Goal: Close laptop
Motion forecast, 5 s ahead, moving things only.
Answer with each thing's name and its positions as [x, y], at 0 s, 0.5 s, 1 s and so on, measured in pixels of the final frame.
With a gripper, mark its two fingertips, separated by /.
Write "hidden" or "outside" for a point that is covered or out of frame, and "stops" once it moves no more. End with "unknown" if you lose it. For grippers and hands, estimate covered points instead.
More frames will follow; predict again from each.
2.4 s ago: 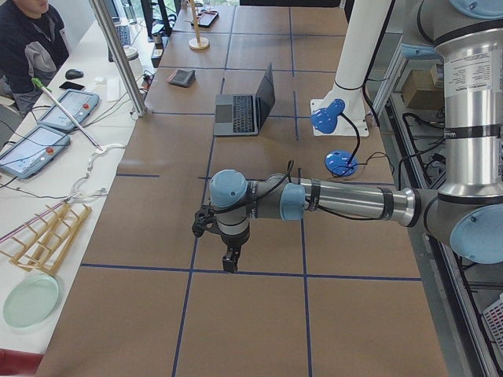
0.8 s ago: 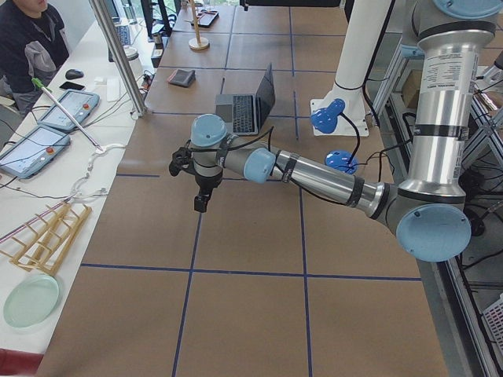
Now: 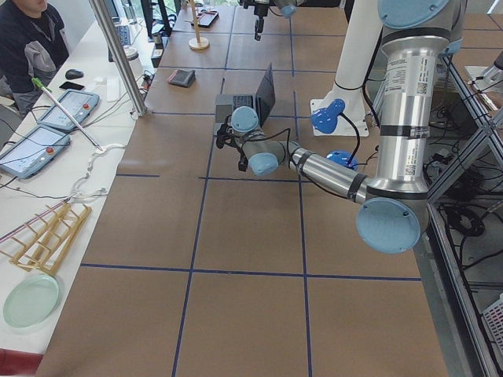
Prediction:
robot's left gripper: [244, 168]/[250, 148] [265, 144]/[268, 130] [275, 125]/[275, 125] [281, 113]/[281, 113] [285, 103]/[285, 103] [285, 102]/[285, 102] [285, 103]/[285, 102] [282, 102]/[282, 102] [269, 102]/[269, 102] [253, 103]/[253, 103] [244, 107]/[244, 107]
robot's right gripper: [257, 38]/[256, 37] [269, 50]/[267, 50] [279, 60]/[279, 60] [282, 60]/[282, 60] [279, 60]/[279, 60] [277, 61]/[277, 61] [274, 64]/[274, 64] [271, 64]/[271, 64] [264, 65]/[264, 65] [255, 68]/[255, 68] [243, 68]/[243, 68]

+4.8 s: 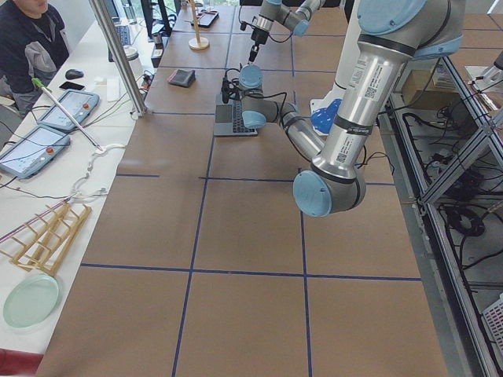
robot's left gripper: [246, 105]/[246, 105] [240, 109]/[240, 109] [231, 116]/[231, 116] [225, 129]/[225, 129] [225, 130]/[225, 130] [221, 145]/[222, 133] [205, 170]/[214, 155] [203, 222]/[214, 201] [232, 259]/[239, 233] [246, 269]/[251, 242] [244, 267]/[249, 240]
robot's right gripper: [248, 67]/[248, 67] [235, 71]/[235, 71] [224, 78]/[224, 78] [222, 85]/[222, 85] [220, 85]/[220, 84] [216, 72]/[219, 65] [217, 39]/[218, 31] [231, 13]/[229, 6] [248, 5]/outside stops

